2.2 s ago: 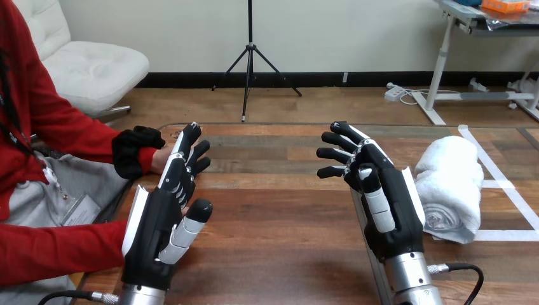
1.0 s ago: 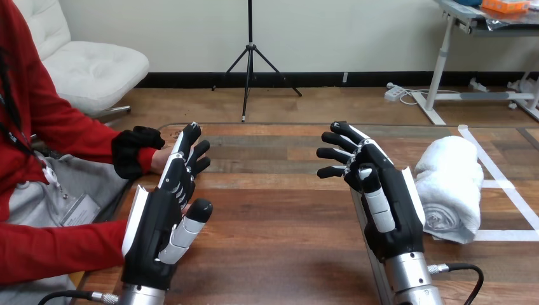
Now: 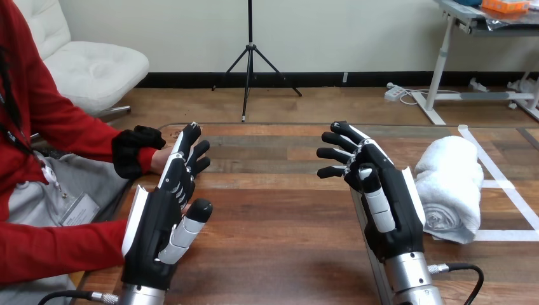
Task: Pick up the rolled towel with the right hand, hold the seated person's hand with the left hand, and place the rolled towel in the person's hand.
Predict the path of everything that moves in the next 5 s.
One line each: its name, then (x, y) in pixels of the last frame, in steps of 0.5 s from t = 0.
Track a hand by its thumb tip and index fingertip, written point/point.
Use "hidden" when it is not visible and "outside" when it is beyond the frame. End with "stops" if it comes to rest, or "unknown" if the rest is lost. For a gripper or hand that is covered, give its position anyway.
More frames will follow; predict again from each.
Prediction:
human hand (person's right, with ring) on the left: (184, 205)/(187, 212) (185, 204)/(189, 211) (185, 204)/(189, 211) (185, 204)/(189, 211) (185, 204)/(189, 211) (186, 203)/(190, 210) (175, 188)/(180, 195) (106, 130)/(115, 142) (78, 117)/(82, 129) (92, 125)/(96, 139) (130, 145)/(133, 158)

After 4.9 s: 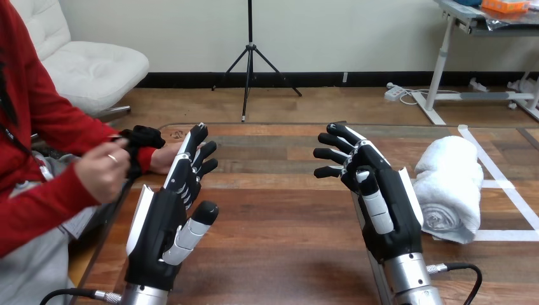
human hand (person's right, with ring) on the left: (125, 142)/(128, 155) (152, 160)/(155, 172) (167, 169)/(169, 179) (166, 174)/(169, 184) (168, 186)/(173, 195) (177, 195)/(183, 205) (188, 204)/(194, 211) stops

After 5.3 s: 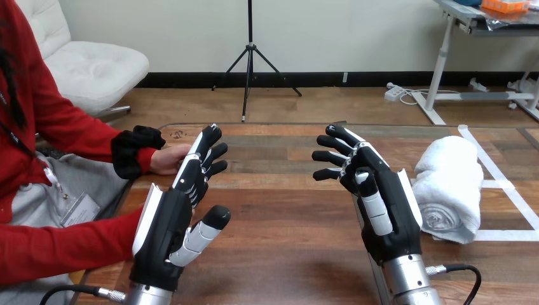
left robot hand: (223, 210)/(215, 126) (224, 210)/(215, 126) (222, 210)/(213, 125) (221, 209)/(213, 125) (223, 209)/(214, 124) (225, 208)/(214, 124) (227, 207)/(216, 123) (231, 209)/(220, 123) (235, 209)/(223, 123) (237, 210)/(226, 124) (241, 210)/(230, 125)
right robot hand: (361, 171)/(327, 129) (361, 171)/(327, 129) (360, 172)/(326, 130) (361, 170)/(327, 127) (364, 151)/(338, 101) (390, 119)/(378, 65) (416, 89)/(421, 35) (434, 69)/(461, 29) (449, 62)/(498, 40) (460, 72)/(517, 57) (463, 89)/(524, 79)

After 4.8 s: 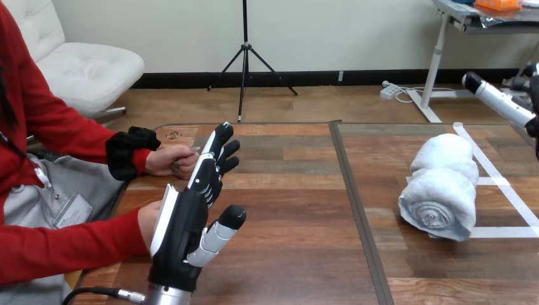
rolled white towel: (440, 188) (440, 188) (440, 188) (440, 188) (440, 188) (440, 188) (438, 188) (437, 187) (435, 187) (427, 191) (419, 195)
left robot hand: (239, 210)/(227, 124) (244, 211)/(233, 126) (246, 215)/(237, 128) (247, 215)/(237, 129) (254, 215)/(244, 129) (263, 217)/(253, 128) (262, 216)/(253, 127) (258, 218)/(250, 125) (253, 221)/(247, 123) (244, 222)/(238, 125) (234, 223)/(229, 126)
right robot hand: (466, 78)/(528, 67) (458, 104)/(517, 97) (452, 130)/(497, 137) (449, 144)/(501, 151) (435, 147)/(493, 147) (408, 140)/(461, 141) (395, 145)/(443, 144) (392, 150)/(441, 144) (389, 155)/(440, 145) (391, 152)/(439, 142) (393, 149)/(439, 140)

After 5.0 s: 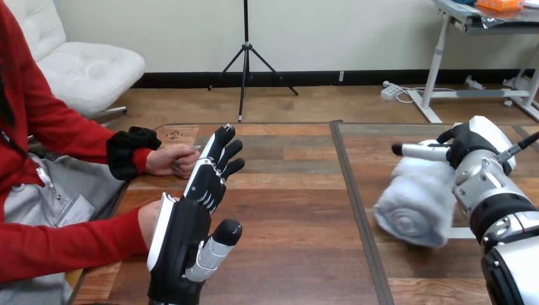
rolled white towel: (419, 195) (412, 201) (405, 208) (401, 208) (395, 205) (391, 201) (396, 199) stops
left robot hand: (234, 223)/(229, 126) (236, 226)/(233, 128) (237, 228)/(237, 131) (237, 228)/(237, 131) (239, 228)/(239, 131) (241, 228)/(240, 131) (242, 228)/(242, 132) (244, 229)/(243, 133) (245, 229)/(244, 133) (245, 227)/(245, 132) (244, 224)/(247, 130)
right robot hand: (393, 149)/(439, 140) (394, 162)/(433, 143) (394, 175)/(428, 147) (387, 174)/(415, 152) (380, 172)/(406, 148) (367, 159)/(393, 140) (364, 151)/(387, 126) (371, 146)/(397, 114) (382, 146)/(419, 118) (390, 151)/(436, 131) (382, 159)/(431, 140)

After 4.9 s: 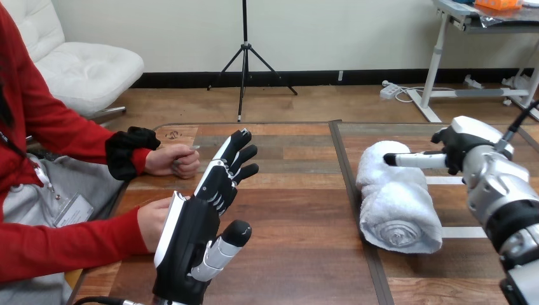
rolled white towel: (398, 200) (398, 200) (396, 202) (392, 202) (389, 202) (385, 200) (380, 198) (379, 200) (378, 201) (375, 202) (372, 203)
left robot hand: (243, 224)/(247, 131) (244, 222)/(248, 128) (248, 220)/(253, 126) (248, 219)/(257, 124) (242, 219)/(260, 120) (236, 221)/(260, 115) (241, 230)/(268, 119) (239, 234)/(267, 121) (235, 237)/(266, 123) stops
right robot hand: (385, 158)/(433, 139) (372, 163)/(424, 146) (358, 183)/(412, 160) (351, 178)/(403, 154) (341, 170)/(394, 151) (332, 156)/(386, 148) (326, 157)/(379, 154) (329, 168)/(381, 155) (333, 176)/(385, 157) (338, 178)/(393, 157) (338, 184)/(387, 159)

